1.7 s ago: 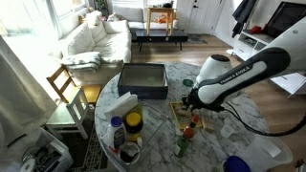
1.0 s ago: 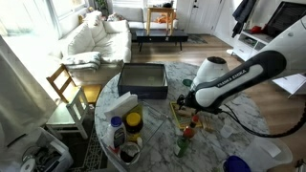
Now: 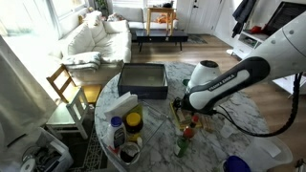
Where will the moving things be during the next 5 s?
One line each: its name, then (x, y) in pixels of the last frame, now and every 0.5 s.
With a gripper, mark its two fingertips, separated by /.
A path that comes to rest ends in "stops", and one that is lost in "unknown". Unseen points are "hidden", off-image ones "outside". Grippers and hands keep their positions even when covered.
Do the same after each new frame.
long wooden block: hidden hidden hidden (192, 110) (192, 110) (192, 110) (192, 110) (192, 110) (192, 110) (191, 107) (192, 94)
gripper: (191, 114)/(177, 111) (194, 111)/(180, 109) (199, 109)/(184, 108) (201, 109)/(187, 109) (202, 109)/(187, 110) (201, 111)/(187, 111) (199, 110)/(185, 109) (199, 110)/(185, 110) (198, 110)/(186, 110) (197, 109)/(185, 109) (197, 95)/(184, 95)

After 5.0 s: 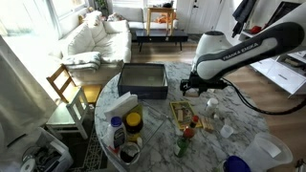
long wooden block: (192, 94) (195, 95) (198, 105) (199, 112) (199, 114) stops
gripper: (197, 95)/(184, 95) (202, 94)/(186, 93) (206, 107)/(188, 106) (208, 114)/(189, 112) (206, 117)/(188, 114) (205, 118)/(187, 115) (206, 117)/(188, 115) (207, 117)/(189, 115) (207, 116)/(189, 114) (208, 119)/(190, 117) (205, 117)/(188, 115)

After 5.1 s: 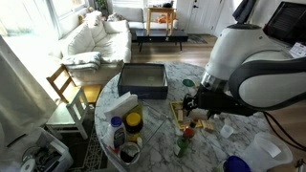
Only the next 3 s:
gripper: (205, 117)/(188, 115) (207, 117)/(187, 115) (208, 116)/(187, 114) (206, 107)/(186, 103) (208, 94)/(189, 95) (210, 84)/(195, 88) (208, 78)/(200, 84)

